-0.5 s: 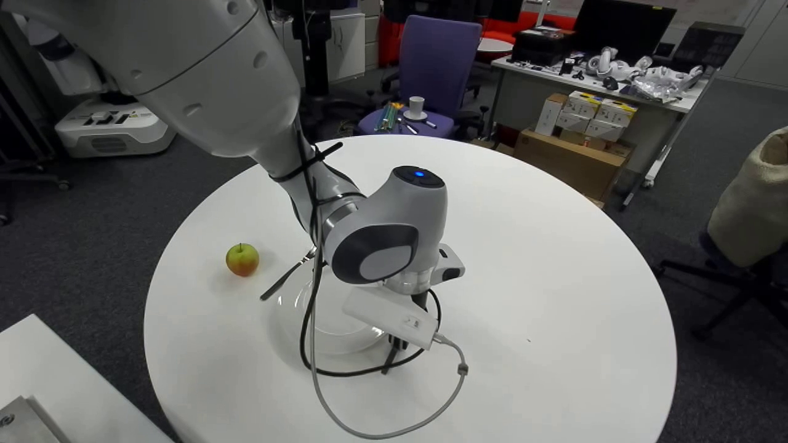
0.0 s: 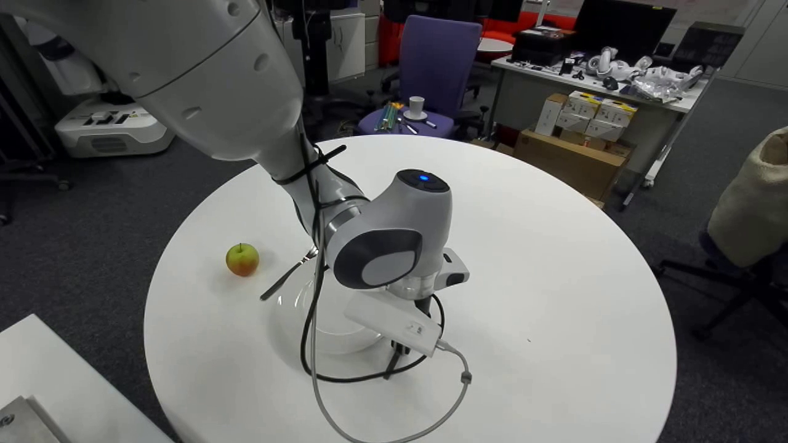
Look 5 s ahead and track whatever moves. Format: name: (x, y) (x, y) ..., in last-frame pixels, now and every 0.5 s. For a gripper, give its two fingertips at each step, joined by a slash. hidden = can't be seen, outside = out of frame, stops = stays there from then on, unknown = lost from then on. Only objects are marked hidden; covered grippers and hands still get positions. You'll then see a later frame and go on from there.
gripper: (404, 352)/(399, 350) (405, 353)/(399, 350) (409, 351)/(403, 348) (417, 353)/(396, 344) (417, 352)/(399, 344) (424, 354)/(406, 346) (429, 361)/(412, 352) (430, 364)/(412, 355) (428, 364)/(411, 356) (425, 367)/(409, 359) (431, 369)/(415, 361)

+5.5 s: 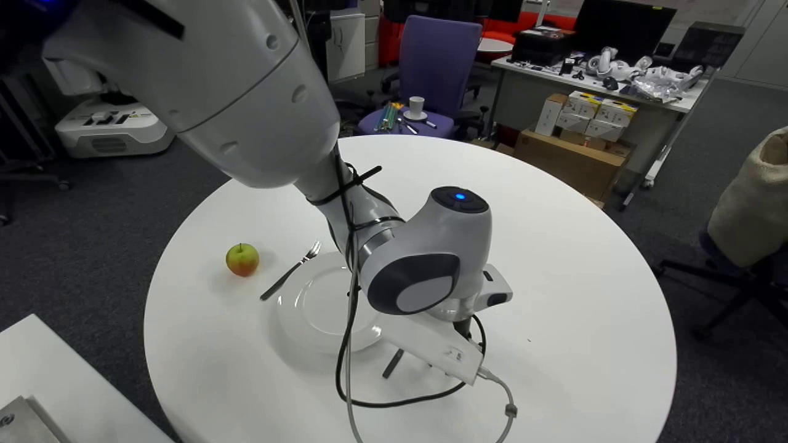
gripper: (449, 372)/(433, 364) (461, 360)/(445, 353) (455, 341)/(440, 335) (449, 333)/(435, 327) (445, 329)/(431, 323) (443, 325)/(429, 319) (440, 321)/(427, 316) (440, 321)/(427, 316) (449, 325)/(436, 320) (461, 292)/(445, 287) (420, 239)/(407, 237)

